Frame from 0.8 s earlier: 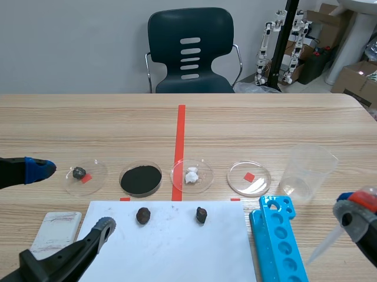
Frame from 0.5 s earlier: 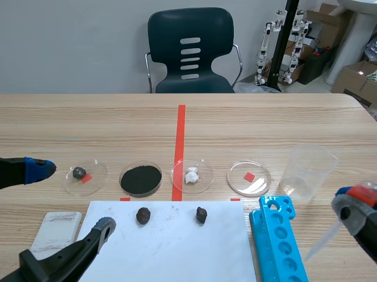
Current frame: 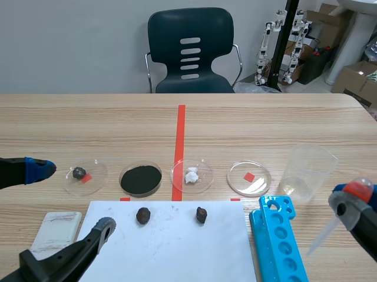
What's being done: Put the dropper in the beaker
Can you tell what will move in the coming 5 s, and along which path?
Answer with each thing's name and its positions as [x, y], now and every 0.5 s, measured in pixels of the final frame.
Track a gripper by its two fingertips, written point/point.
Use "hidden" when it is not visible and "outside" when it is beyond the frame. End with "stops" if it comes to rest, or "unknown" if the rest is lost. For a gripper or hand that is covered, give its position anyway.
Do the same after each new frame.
clear plastic dropper with red band: [341, 213] [348, 125] [344, 99] [333, 115] [322, 131] [314, 140] [306, 149] [297, 158] stops
robot's right gripper: [341, 199]/[343, 198] [333, 119]/[335, 117] [364, 59]/[366, 58] [340, 82]/[341, 81] [324, 114]/[325, 113] [314, 136]/[316, 136] [292, 143]/[332, 134] [284, 146]/[330, 129] [288, 183]/[334, 160] stops

